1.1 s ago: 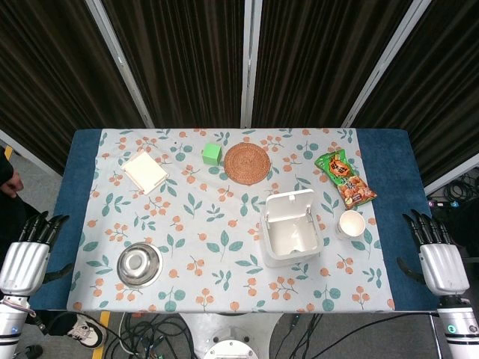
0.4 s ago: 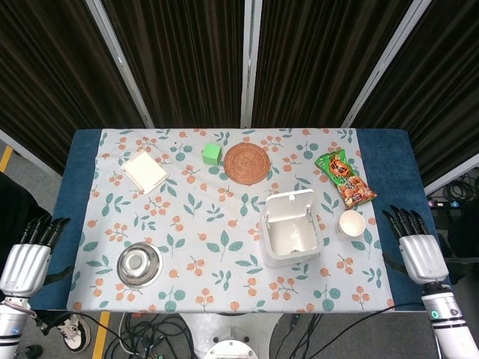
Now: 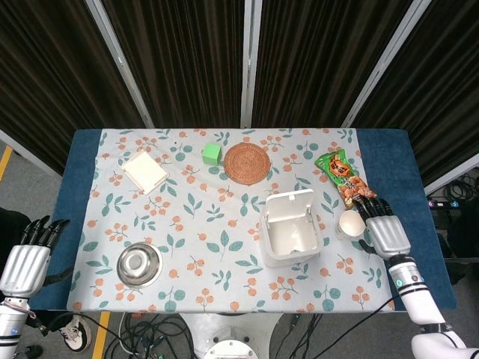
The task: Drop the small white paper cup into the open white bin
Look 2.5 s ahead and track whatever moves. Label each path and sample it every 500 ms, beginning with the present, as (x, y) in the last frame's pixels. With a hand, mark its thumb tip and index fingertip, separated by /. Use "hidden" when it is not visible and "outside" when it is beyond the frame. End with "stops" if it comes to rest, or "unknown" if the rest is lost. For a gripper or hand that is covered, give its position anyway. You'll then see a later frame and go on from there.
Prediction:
small white paper cup: (350, 225) (349, 227) (349, 229) (358, 228) (314, 235) (287, 237)
right robot hand: (360, 241)/(353, 200) (347, 242)/(339, 203) (348, 239)/(343, 216) (357, 239)/(350, 216) (318, 249)/(305, 224) (314, 248)/(298, 206)

